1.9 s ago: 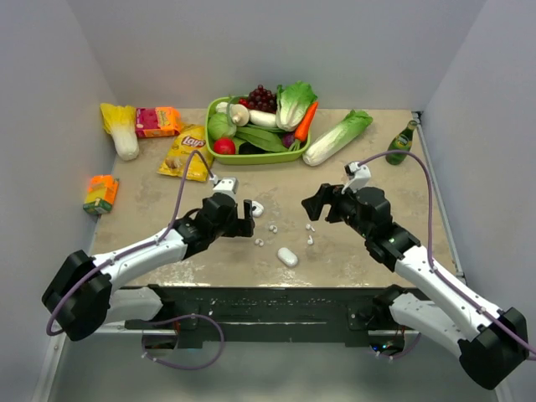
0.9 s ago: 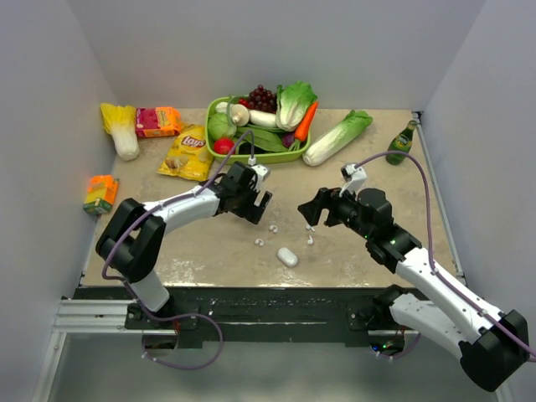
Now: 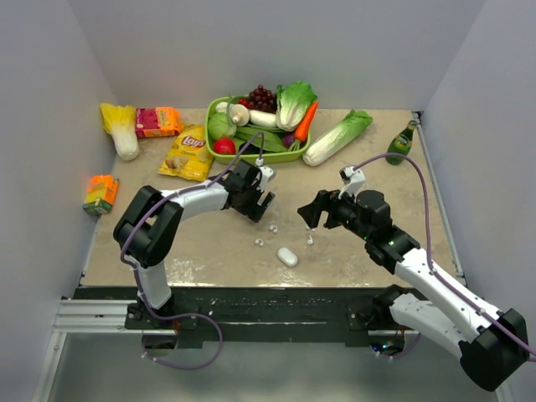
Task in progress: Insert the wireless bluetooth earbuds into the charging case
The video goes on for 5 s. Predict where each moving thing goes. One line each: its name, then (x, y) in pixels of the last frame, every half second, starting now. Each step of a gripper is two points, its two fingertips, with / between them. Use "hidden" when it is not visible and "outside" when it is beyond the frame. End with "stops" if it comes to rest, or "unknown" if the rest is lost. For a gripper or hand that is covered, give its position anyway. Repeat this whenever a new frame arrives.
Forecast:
white hinged charging case: hidden hidden hidden hidden hidden hidden hidden (257, 210) (264, 221) (265, 223) (265, 225)
robot's left gripper: (241, 204)/(260, 217) (244, 204)/(261, 216) (247, 203)/(263, 214) (242, 204)/(263, 214) (244, 206)/(263, 214) (247, 207)/(261, 213) (244, 195)/(260, 201) (252, 209)/(264, 221) (263, 214)/(273, 231) stops
robot's right gripper: (299, 209)/(320, 204) (299, 211)/(320, 206) (300, 211)/(321, 207) (300, 211)/(321, 207) (300, 212)/(321, 207) (300, 212)/(321, 207) (299, 198)/(318, 194) (289, 204)/(310, 195) (262, 232)/(283, 216) (263, 227)/(285, 214) (265, 224)/(287, 213)

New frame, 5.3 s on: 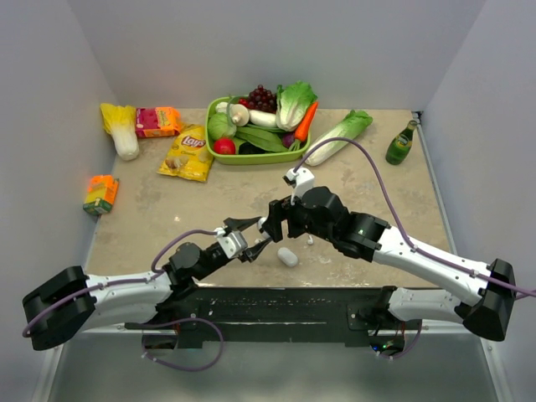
white hinged charging case: (265, 226) (264, 227) (264, 226) (263, 227) (263, 228) (263, 228) (267, 225) (276, 217) (281, 227) (285, 236) (285, 237)
robot's left gripper: (263, 218)/(274, 236) (259, 219)/(270, 236) (258, 218)/(270, 235) (258, 219)/(270, 236) (258, 220)/(270, 236) (257, 220)/(269, 237) (260, 219)/(273, 236) (257, 216)/(277, 241) (272, 229)/(279, 258) (287, 238)/(288, 260) (287, 240)/(288, 254)
robot's right gripper: (265, 224)/(287, 213) (270, 219)/(292, 209) (268, 221)/(283, 212) (265, 220)/(277, 214) (266, 219)/(274, 215) (266, 221)/(272, 218) (273, 218)/(273, 218) (283, 206)/(284, 206) (287, 213)/(287, 213) (287, 225)/(288, 224) (287, 226)/(287, 226)

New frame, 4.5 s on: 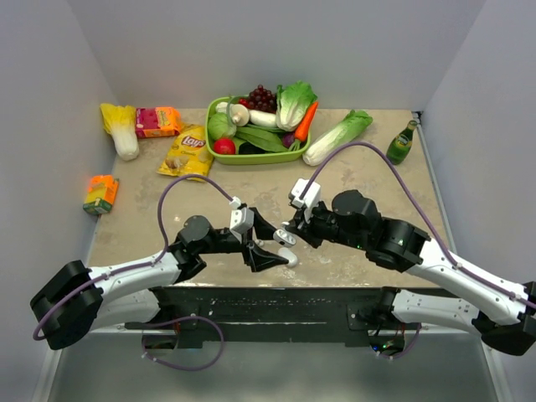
white hinged charging case: (285, 236) (285, 237) (285, 238) (285, 239) (285, 239) (278, 239) (266, 240) (257, 240) stops
robot's left gripper: (287, 237)/(288, 260) (287, 240)/(288, 254) (287, 235)/(288, 256) (288, 235)/(289, 252) (288, 239)/(289, 248) (287, 239)/(287, 248) (270, 242)/(271, 251) (260, 242)/(262, 249) stops
robot's right gripper: (287, 225)/(288, 224) (287, 226)/(287, 226) (287, 226)/(287, 226) (287, 227)/(287, 227) (286, 227)/(286, 227) (281, 230)/(286, 223) (296, 212)/(312, 204) (309, 231)/(316, 230) (309, 228)/(310, 228) stops

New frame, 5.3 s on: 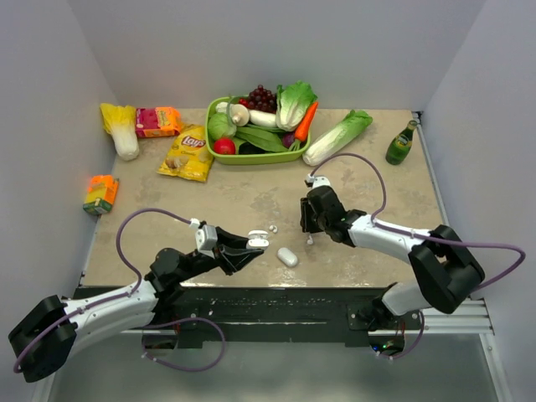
robot's right gripper: (302, 222)/(309, 221) (301, 223)/(314, 222) (300, 222)/(311, 221) (304, 221)/(314, 221) (304, 221)/(313, 221) (305, 222)/(313, 222) (307, 223)/(312, 223) (307, 214)/(312, 214) (309, 205)/(314, 204) (306, 198)/(310, 198) (293, 212)/(297, 211)

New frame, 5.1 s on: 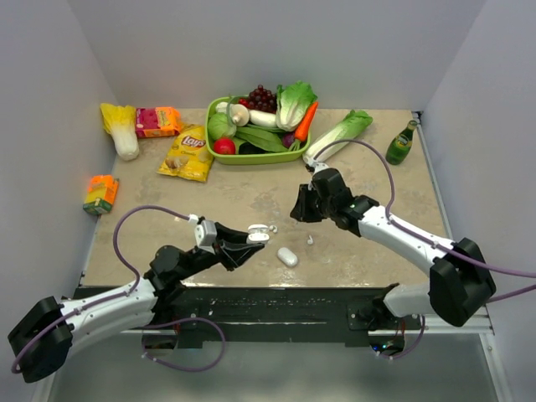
white hinged charging case: (258, 234) (257, 235) (256, 236) (254, 236) (252, 235) (250, 234) (249, 233) (249, 233) (249, 232) (248, 228) (249, 220)
white stemmed earbud: (296, 221) (296, 222) (296, 224) (294, 224) (289, 222) (284, 221) (282, 221) (281, 221) (282, 215) (286, 203) (293, 193)
robot's left gripper: (260, 236)/(263, 244) (258, 239)/(261, 246) (258, 238)/(261, 246) (258, 238)/(261, 246) (258, 238)/(261, 246) (254, 236)/(257, 244) (252, 235)/(256, 243) (252, 234)/(255, 242) (252, 235)/(255, 242) (252, 229)/(255, 236) (253, 222)/(257, 229)
robot's right gripper: (292, 214)/(296, 214) (292, 218)/(296, 218) (293, 219)/(297, 219) (293, 218)/(297, 218) (288, 214)/(292, 214) (279, 218)/(282, 217) (276, 214)/(278, 212) (276, 214)/(278, 213) (277, 213)/(279, 212) (283, 188)/(286, 187) (289, 186)/(292, 185)

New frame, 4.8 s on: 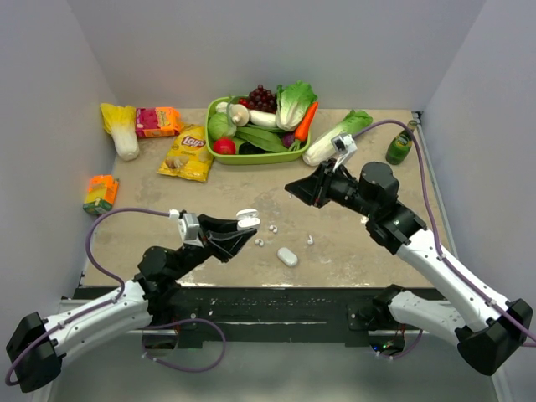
white hinged charging case: (248, 219) (251, 220) (253, 218) (255, 214) (259, 204) (264, 188) (268, 182) (269, 179) (269, 190) stops
white stemmed earbud: (290, 193) (297, 193) (297, 192) (291, 189) (290, 184) (284, 182) (289, 172) (286, 177) (283, 182) (279, 187) (275, 191)
robot's left gripper: (252, 221)/(256, 229) (253, 221)/(257, 228) (256, 219)/(260, 226) (256, 215)/(261, 223) (260, 202)/(265, 211) (267, 190)/(273, 198) (270, 183)/(276, 191) (274, 180)/(280, 187) (273, 191)/(278, 198) (271, 193)/(276, 202) (271, 194)/(276, 202)
robot's right gripper: (287, 185)/(290, 184) (296, 185)/(300, 185) (296, 186)/(299, 185) (285, 188)/(290, 186) (291, 179)/(296, 176) (279, 182)/(283, 179) (285, 171)/(290, 168) (280, 176)/(286, 172) (280, 179)/(286, 175) (274, 184)/(279, 180) (270, 190)/(275, 186)

